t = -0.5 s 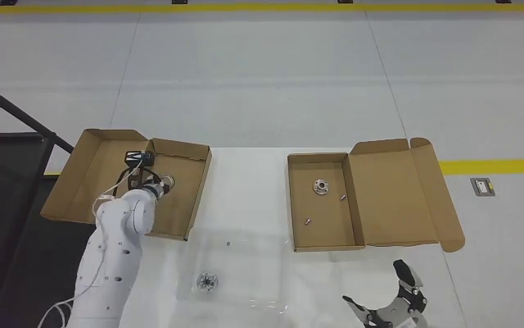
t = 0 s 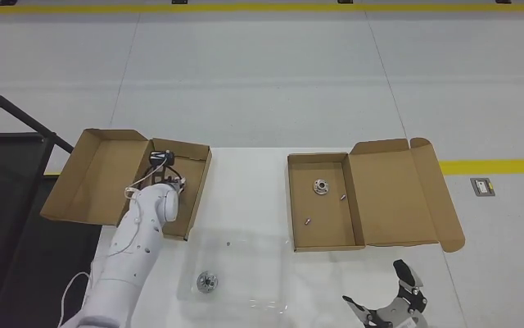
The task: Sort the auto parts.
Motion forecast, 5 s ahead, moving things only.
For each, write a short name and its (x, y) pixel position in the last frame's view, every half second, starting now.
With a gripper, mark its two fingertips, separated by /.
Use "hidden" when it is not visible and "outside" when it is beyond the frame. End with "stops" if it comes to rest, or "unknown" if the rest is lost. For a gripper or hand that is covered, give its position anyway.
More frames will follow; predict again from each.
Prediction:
round metal flange: (207, 282) (207, 282) (207, 282) hidden hidden hidden hidden hidden hidden (213, 270) (213, 254)
robot's left gripper: (172, 182)/(173, 182) (159, 174)/(190, 173) (180, 177)/(213, 186) (204, 214)/(237, 254) (213, 235)/(237, 284) (211, 247)/(232, 297) (200, 257)/(226, 301) (200, 260)/(226, 301) (202, 264)/(224, 295) (209, 265)/(223, 282) (214, 243)/(230, 260)

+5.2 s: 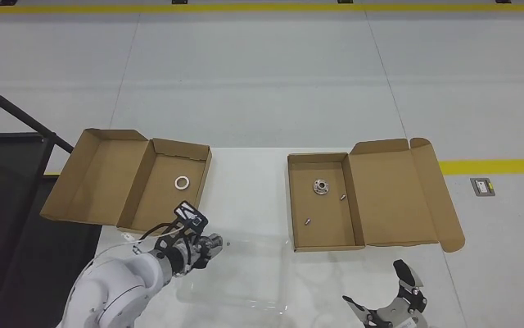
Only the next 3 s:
round metal flange: (214, 243) (193, 223) (172, 203) (162, 197) (160, 200) stops
robot's left gripper: (203, 231)/(221, 246) (194, 224)/(213, 237) (155, 190)/(176, 190) (145, 194)/(165, 192) (132, 195)/(172, 191) (129, 183)/(176, 181) (144, 181)/(185, 183)

